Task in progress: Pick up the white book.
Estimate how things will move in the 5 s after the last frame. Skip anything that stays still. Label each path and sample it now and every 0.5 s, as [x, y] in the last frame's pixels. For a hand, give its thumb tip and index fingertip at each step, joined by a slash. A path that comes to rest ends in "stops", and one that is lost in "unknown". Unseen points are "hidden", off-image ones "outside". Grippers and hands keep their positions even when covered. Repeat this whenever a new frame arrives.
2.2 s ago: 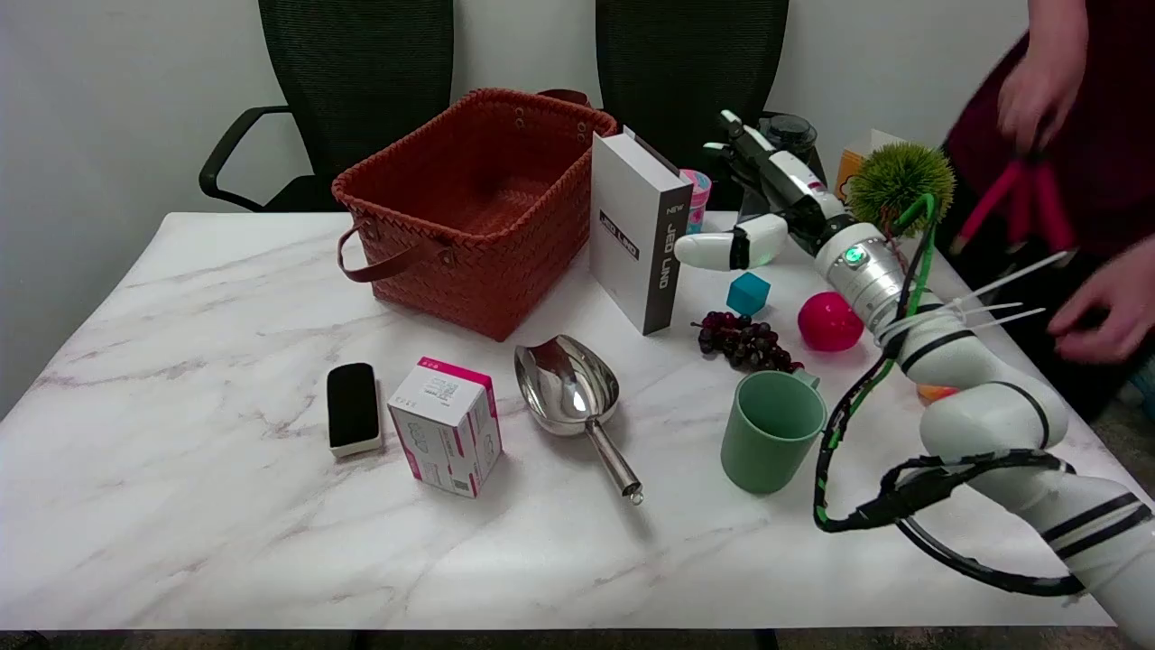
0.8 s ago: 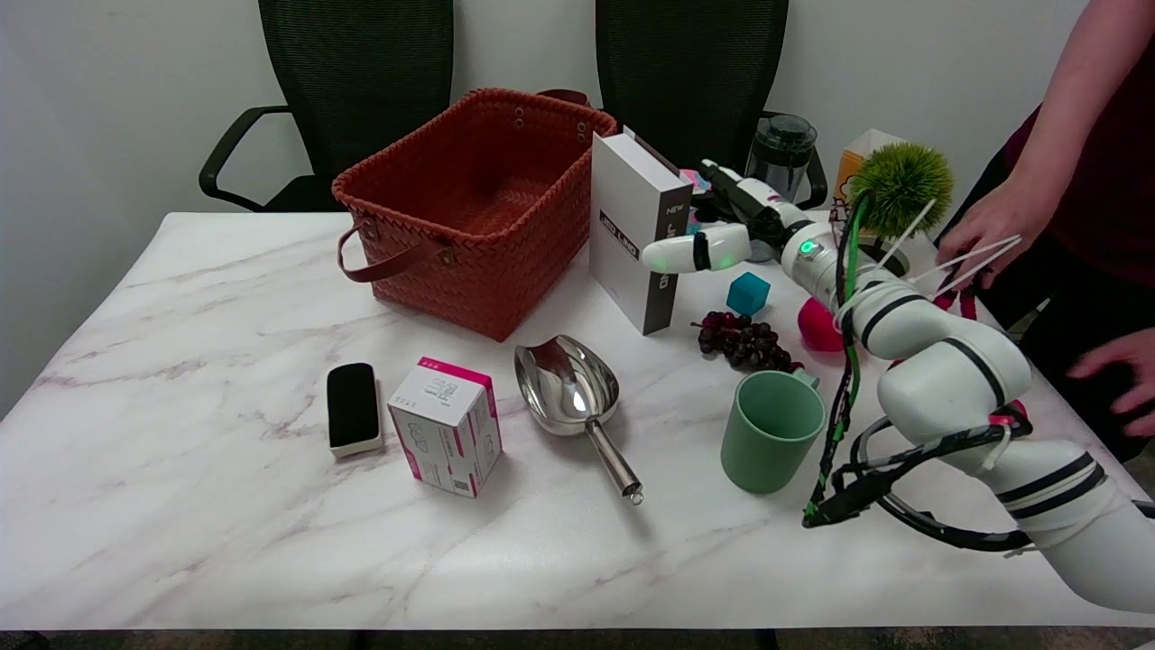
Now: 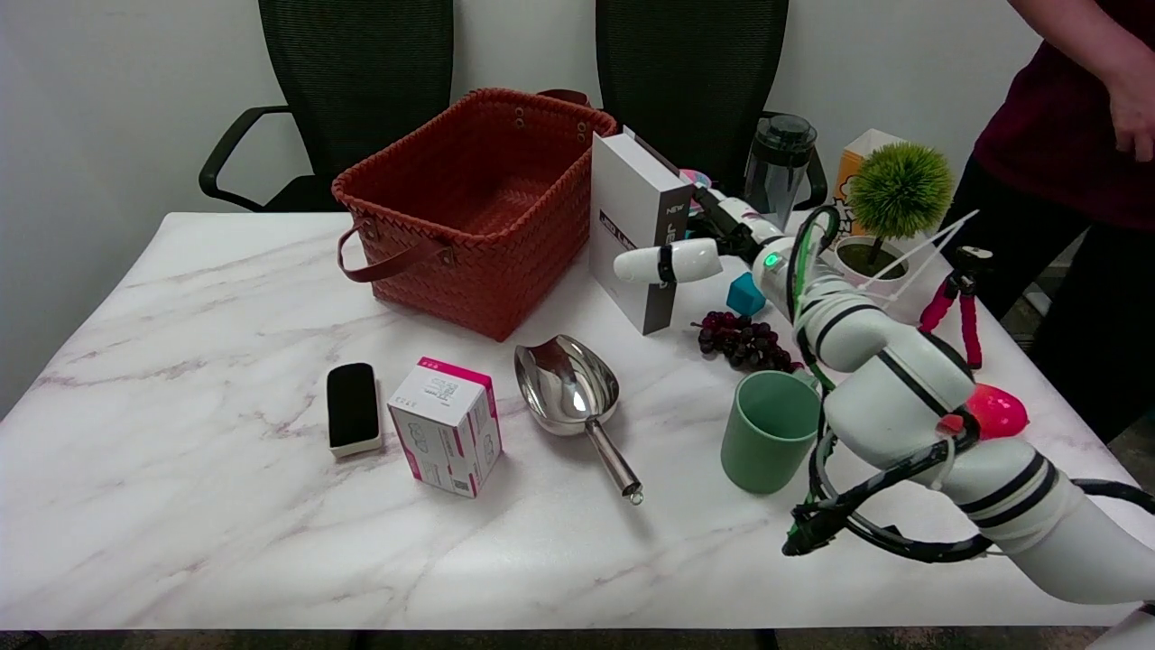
white robot hand: [617, 265]/[657, 200] [605, 260]/[650, 195] [612, 256]/[655, 190] [624, 256]/[664, 186] [625, 255]/[662, 189] [626, 253]/[661, 193] [633, 250]/[663, 198] [637, 245]/[670, 200] [640, 239]/[675, 203] [648, 235]/[667, 205] [653, 233]/[671, 203]

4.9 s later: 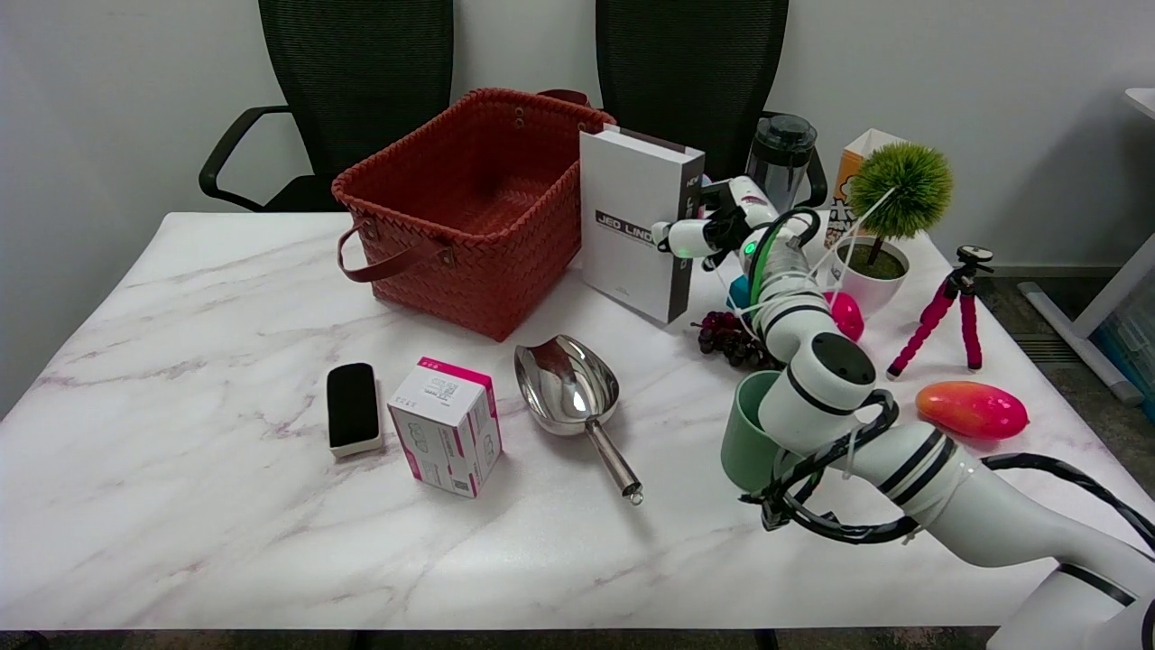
white book: [639, 222] [633, 226] [628, 229] [628, 229] [628, 229] [628, 229] [628, 229] [628, 229] [628, 230] [626, 235] [624, 241]
white robot hand: [653, 231]/[670, 204] [650, 240]/[675, 199] [646, 249]/[680, 193] [653, 251]/[686, 190] [661, 247]/[691, 188] [651, 245]/[675, 186] [643, 238]/[662, 184] [632, 235]/[650, 184] [627, 240]/[644, 194] [630, 241]/[644, 207] [625, 236]/[645, 211]

